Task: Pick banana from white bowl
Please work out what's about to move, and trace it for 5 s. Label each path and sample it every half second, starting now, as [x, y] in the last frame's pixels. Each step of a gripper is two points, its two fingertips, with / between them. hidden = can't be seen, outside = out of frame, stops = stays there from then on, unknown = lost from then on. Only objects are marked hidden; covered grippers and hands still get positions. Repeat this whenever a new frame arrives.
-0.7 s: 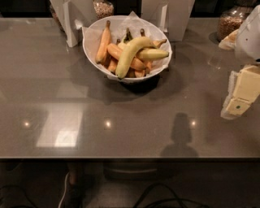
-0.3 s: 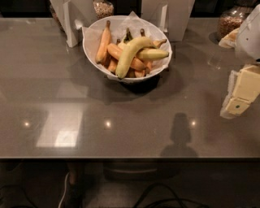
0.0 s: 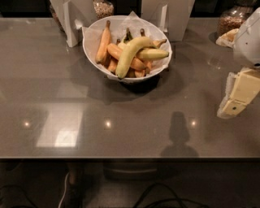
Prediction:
robot gripper: [217, 42]/[221, 116] [203, 27]/[207, 102] [193, 17]/[199, 90] [183, 10]/[194, 82] [169, 7]/[188, 76] [155, 8]/[179, 69] [145, 14]/[166, 62] [139, 19]/[156, 58] [134, 22]/[150, 57] [130, 26]/[145, 57] [127, 29]/[141, 58]

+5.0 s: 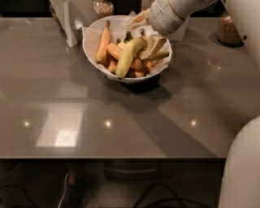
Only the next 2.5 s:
curved yellow banana: [132, 49] [132, 49] [132, 48] [131, 45] [135, 41] [141, 39]
robot gripper: [127, 29]/[141, 58] [126, 32]/[140, 59] [128, 35]/[138, 56] [129, 36]/[137, 51] [136, 30]/[144, 47] [142, 26]/[150, 45]

